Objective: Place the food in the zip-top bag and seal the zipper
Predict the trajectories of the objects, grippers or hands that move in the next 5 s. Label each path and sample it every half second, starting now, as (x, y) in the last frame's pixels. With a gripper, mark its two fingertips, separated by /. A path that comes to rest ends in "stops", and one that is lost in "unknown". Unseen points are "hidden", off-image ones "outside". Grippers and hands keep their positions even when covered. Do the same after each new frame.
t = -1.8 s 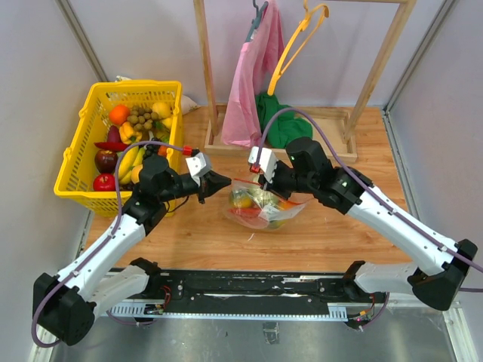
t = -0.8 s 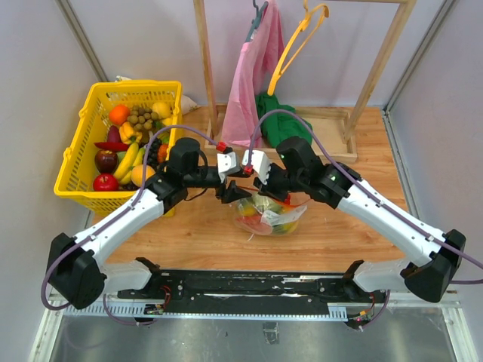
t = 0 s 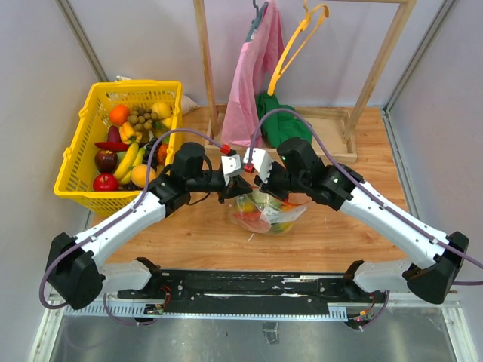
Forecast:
clear zip-top bag of produce: (266, 210) (262, 206) (259, 203) (257, 206) (256, 208) (256, 207) (256, 207) (256, 209) (256, 210) (260, 207) (265, 205)
robot's left gripper: (252, 189)/(252, 189) (243, 187)/(243, 187) (232, 185)/(232, 185) (232, 185)/(232, 185) (232, 186)/(232, 186) (231, 186)/(231, 186) (235, 181)/(240, 194) (242, 191)/(243, 195) (239, 192)/(239, 192) (237, 188)/(237, 188) (235, 186)/(236, 187)
robot's right gripper: (261, 188)/(262, 187) (265, 188)/(266, 187) (276, 194)/(277, 191) (254, 196)/(258, 183) (241, 190)/(243, 180) (242, 190)/(243, 188) (246, 189)/(246, 188) (246, 192)/(247, 191) (250, 190)/(250, 189) (257, 188)/(258, 187) (260, 188)/(261, 187)

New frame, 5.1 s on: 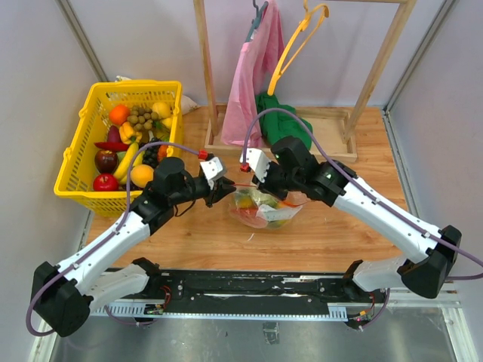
clear zip-top bag of produce: (266, 205) (264, 206) (261, 206) (260, 210) (260, 214) (261, 212) (264, 209) (271, 211) stops
robot's left gripper: (235, 185)/(236, 188) (237, 177)/(243, 196) (241, 178)/(245, 195) (247, 185)/(249, 198) (250, 194)/(250, 194) (244, 187)/(244, 187) (240, 188)/(240, 188) (232, 179)/(241, 194) (245, 182)/(250, 202) (255, 187)/(257, 207) (259, 197)/(259, 197)
robot's right gripper: (261, 189)/(262, 188) (258, 189)/(258, 188) (255, 188)/(255, 187) (250, 191)/(250, 190) (250, 191)/(250, 190) (258, 187)/(259, 186) (262, 188)/(262, 187) (264, 194)/(264, 193) (260, 195)/(261, 194) stops

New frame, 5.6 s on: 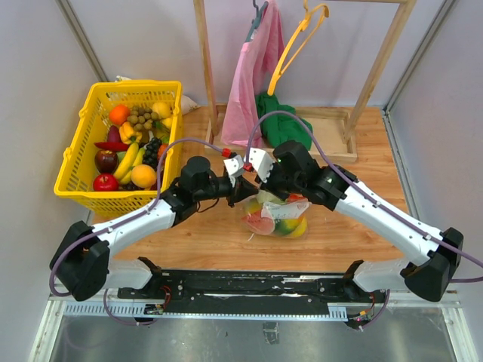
clear zip-top bag of produce: (275, 213) (275, 211) (275, 209) (270, 204) (267, 202) (265, 202) (263, 202) (266, 201) (269, 199) (267, 202) (264, 205)
robot's left gripper: (257, 190)/(257, 190) (250, 191)/(250, 191) (245, 191)/(245, 191) (240, 193)/(240, 193) (241, 194)/(241, 194) (242, 189)/(242, 189) (241, 190)/(241, 190) (241, 190)/(241, 190) (236, 183)/(242, 196) (242, 181)/(250, 205) (253, 189)/(255, 198)
robot's right gripper: (267, 188)/(268, 187) (273, 188)/(274, 187) (280, 194)/(284, 187) (288, 194)/(301, 170) (271, 173)/(280, 150) (268, 180)/(274, 156) (271, 191)/(276, 167) (269, 188)/(270, 182) (269, 187)/(269, 187) (265, 189)/(265, 188) (264, 189)/(264, 189)

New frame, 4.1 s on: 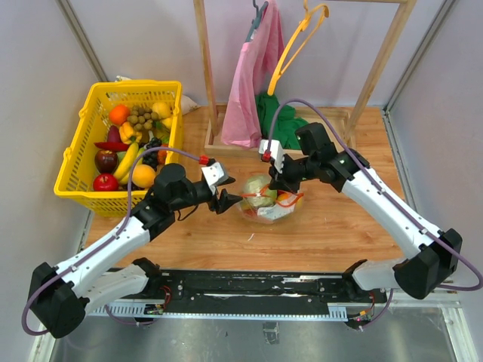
clear zip-top bag of produce: (269, 199) (267, 202) (264, 206) (263, 206) (260, 207) (259, 209) stops
robot's left gripper: (236, 181)/(243, 198) (243, 181)/(250, 205) (254, 192)/(255, 196) (253, 197)/(253, 197) (252, 199)/(252, 199) (251, 198)/(251, 198) (251, 197)/(251, 197) (248, 193)/(251, 203) (252, 195)/(252, 195) stops
robot's right gripper: (268, 187)/(268, 187) (265, 189)/(265, 189) (265, 189)/(265, 188) (270, 193)/(277, 174) (267, 211)/(270, 185) (259, 203)/(258, 190) (257, 199)/(257, 196) (256, 194)/(256, 193) (257, 195)/(257, 195) (255, 199)/(255, 187) (256, 206)/(254, 192)

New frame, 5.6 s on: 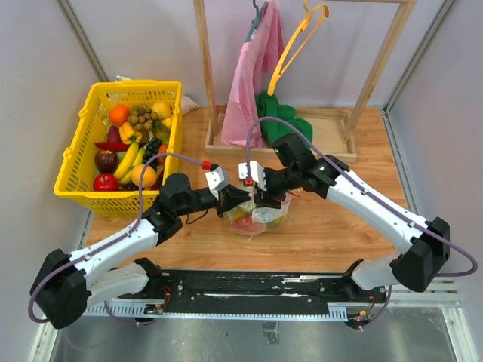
clear zip-top bag of produce: (258, 210) (258, 210) (257, 210) (258, 210) (258, 210) (259, 210) (259, 210) (258, 208) (257, 205) (256, 200) (257, 191)
robot's left gripper: (251, 197)/(251, 197) (249, 195)/(249, 195) (245, 190)/(250, 201) (248, 194)/(248, 195) (249, 197)/(249, 197) (250, 198)/(250, 198) (250, 197)/(250, 197) (248, 194)/(248, 194) (244, 190)/(244, 190) (243, 188)/(243, 188) (244, 183)/(244, 183)
robot's right gripper: (256, 206)/(254, 190) (254, 198)/(254, 197) (254, 198)/(254, 197) (254, 197)/(254, 197) (252, 199)/(251, 188) (247, 198)/(246, 190) (251, 196)/(250, 194) (259, 193)/(259, 192) (274, 188)/(275, 187) (297, 188)/(298, 186) (297, 177)/(298, 176)

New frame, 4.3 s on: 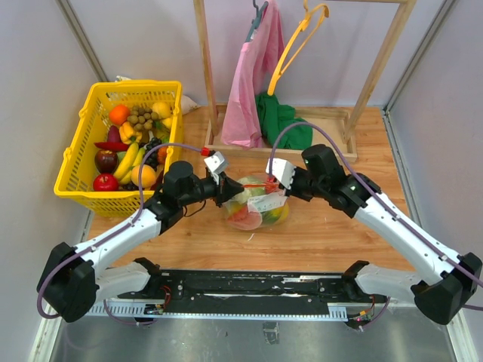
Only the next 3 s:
clear zip-top bag of produce: (256, 203) (257, 194) (258, 186) (262, 189) (268, 198) (275, 206) (278, 210)
robot's left gripper: (243, 188)/(243, 188) (243, 188)/(243, 188) (246, 165)/(246, 165) (249, 193)/(252, 195) (221, 173)/(241, 189) (156, 155)/(185, 159) (149, 161)/(180, 163)
robot's right gripper: (289, 186)/(290, 185) (297, 187)/(297, 185) (298, 161)/(299, 160) (299, 188)/(301, 186) (304, 190)/(330, 174) (361, 176)/(398, 177) (365, 179)/(403, 182)

